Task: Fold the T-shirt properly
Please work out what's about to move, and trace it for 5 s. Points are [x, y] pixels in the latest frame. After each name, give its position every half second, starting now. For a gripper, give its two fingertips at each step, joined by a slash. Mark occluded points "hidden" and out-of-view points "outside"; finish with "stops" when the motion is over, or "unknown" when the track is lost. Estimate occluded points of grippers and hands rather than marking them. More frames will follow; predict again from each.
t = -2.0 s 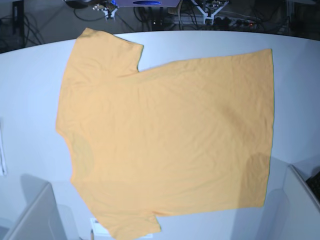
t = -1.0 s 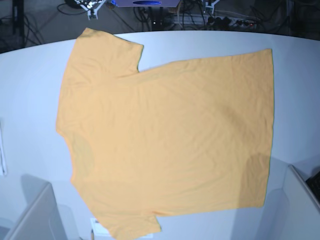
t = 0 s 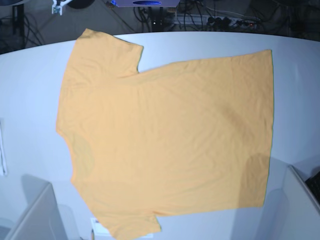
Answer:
orange T-shirt: [159, 134] [159, 134] [159, 134] [159, 134] [159, 134] [160, 134] [160, 134] [160, 134] [161, 134] [160, 122] [160, 121]
robot's left gripper: outside [219, 14]/[219, 14] [253, 30]/[253, 30] [278, 37]/[261, 43] [289, 37]/[276, 44] [283, 43]/[270, 50] [268, 54]/[256, 61] [265, 58]/[258, 63] [260, 57]/[259, 58] [263, 50]/[262, 50] [265, 62]/[264, 62]
robot's right gripper: [73, 1]/[73, 1] [54, 50]/[54, 50] [65, 81]/[53, 77] [61, 77]/[52, 71] [80, 73]/[70, 68] [80, 65]/[80, 64] [81, 65]/[81, 64] [81, 64]/[81, 64] [82, 61]/[81, 61] [81, 46]/[80, 46] [79, 62]/[79, 62]

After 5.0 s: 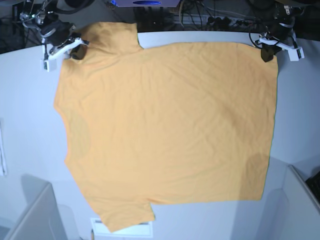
orange T-shirt: [160, 121] [161, 129] [162, 137] [163, 143] [163, 145] [163, 146] stops
robot's left gripper: [265, 62]/[264, 62] [270, 77]/[269, 77] [269, 84]/[269, 84] [272, 97]/[272, 98] [274, 105]/[273, 105] [275, 109]/[275, 110] [270, 116]/[269, 116] [269, 123]/[269, 123] [288, 120]/[278, 131] [303, 96]/[295, 109] [288, 82]/[280, 94]
robot's right gripper: [79, 62]/[79, 62] [77, 86]/[77, 85] [76, 109]/[76, 109] [78, 119]/[78, 118] [84, 132]/[84, 132] [88, 134]/[88, 134] [86, 140]/[85, 140] [87, 140]/[85, 139] [75, 147]/[68, 141] [62, 118]/[54, 109] [72, 98]/[65, 87]

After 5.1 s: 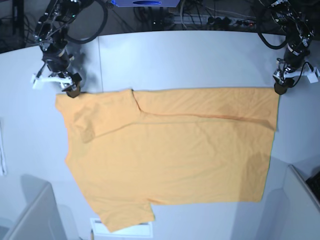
orange T-shirt: [163, 149] [163, 149] [163, 149] [163, 146] [162, 143] [165, 134] [166, 124] [166, 111] [166, 107] [164, 105] [161, 103]
robot's left gripper: [286, 82]/[279, 94] [285, 85]/[279, 97] [277, 95]/[272, 108] [267, 101]/[267, 102] [272, 99]/[272, 100] [274, 89]/[274, 89] [277, 79]/[276, 79] [277, 63]/[276, 63] [277, 58]/[276, 58] [277, 58]/[276, 59] [281, 58]/[273, 63]
robot's right gripper: [71, 98]/[65, 86] [64, 104]/[60, 92] [67, 110]/[63, 98] [66, 104]/[66, 102] [62, 100]/[62, 99] [60, 97]/[60, 97] [61, 80]/[61, 79] [61, 64]/[61, 63] [61, 60]/[61, 59] [61, 57]/[61, 56] [54, 55]/[52, 49]

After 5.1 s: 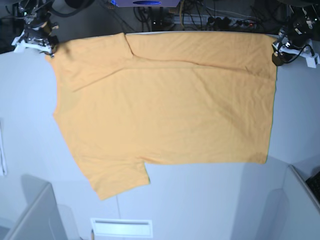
robot's left gripper: [287, 57]/[276, 64] [308, 68]/[298, 77] [279, 88]/[279, 88] [259, 99]/[259, 99] [274, 92]/[274, 92] [272, 88]/[272, 88] [282, 103]/[282, 103] [303, 136]/[290, 144] [282, 160]/[265, 167] [271, 157]/[254, 165] [265, 158]/[261, 160]
robot's right gripper: [47, 55]/[45, 48] [45, 63]/[42, 54] [41, 123]/[32, 112] [63, 164]/[51, 158] [84, 170]/[69, 164] [85, 169]/[74, 166] [79, 167]/[79, 167] stops

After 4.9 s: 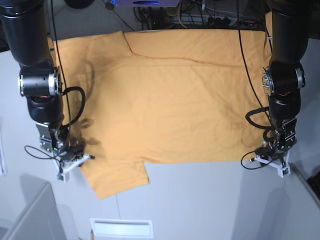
orange T-shirt: [159, 102] [159, 102] [159, 103] [158, 101] [158, 94] [158, 89] [158, 84] [158, 81] [158, 77] [158, 76] [157, 74]
robot's left gripper: [269, 157]/[259, 161] [254, 159]/[254, 160] [258, 166]/[257, 166] [265, 151]/[265, 151] [272, 138]/[271, 138] [267, 135]/[267, 135] [269, 125]/[269, 125] [271, 119]/[270, 119] [271, 115]/[270, 115] [270, 105]/[270, 105] [270, 91]/[269, 91]
robot's right gripper: [79, 166]/[79, 166] [80, 166]/[80, 166] [76, 177]/[76, 177] [73, 167]/[72, 167] [66, 168]/[66, 168] [54, 148]/[53, 148] [51, 137]/[51, 137] [47, 119]/[47, 119] [43, 101]/[43, 101] [50, 88]/[50, 88] [45, 82]/[45, 82]

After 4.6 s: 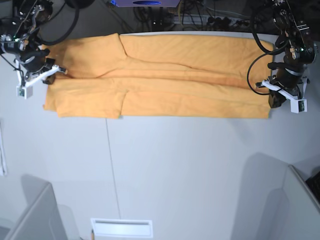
orange T-shirt: [158, 76] [157, 74] [157, 73] [157, 73] [157, 73] [158, 81] [163, 99] [164, 104] [165, 106] [165, 106] [174, 105]
robot's left gripper: [271, 106]/[270, 106] [270, 89]/[269, 89] [267, 79]/[267, 79] [271, 76]/[264, 76] [248, 95]/[248, 95] [252, 74]/[252, 74] [259, 111]/[259, 111] [276, 125]/[276, 125] [301, 104]/[285, 118] [280, 110]/[261, 121] [266, 112]/[265, 112]
robot's right gripper: [49, 86]/[49, 86] [45, 82]/[45, 82] [44, 74]/[44, 74] [47, 72]/[39, 69] [54, 85]/[54, 85] [57, 76]/[57, 76] [70, 98]/[70, 98] [71, 113]/[71, 113] [74, 113]/[74, 113] stops

